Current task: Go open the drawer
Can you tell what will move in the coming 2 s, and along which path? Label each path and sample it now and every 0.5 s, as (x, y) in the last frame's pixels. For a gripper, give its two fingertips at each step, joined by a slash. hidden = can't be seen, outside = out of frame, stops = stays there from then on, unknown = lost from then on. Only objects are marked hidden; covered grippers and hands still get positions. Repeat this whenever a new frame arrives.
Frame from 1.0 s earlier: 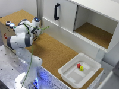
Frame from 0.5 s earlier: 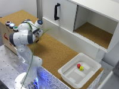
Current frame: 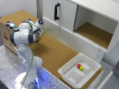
wooden drawer with black handle: (23, 30) (23, 30) (25, 32) (29, 35) (32, 37)
gripper: (35, 34)/(33, 32) (35, 34)/(34, 33) (38, 36)/(37, 35) (42, 38)/(41, 37) (46, 41)/(45, 40)

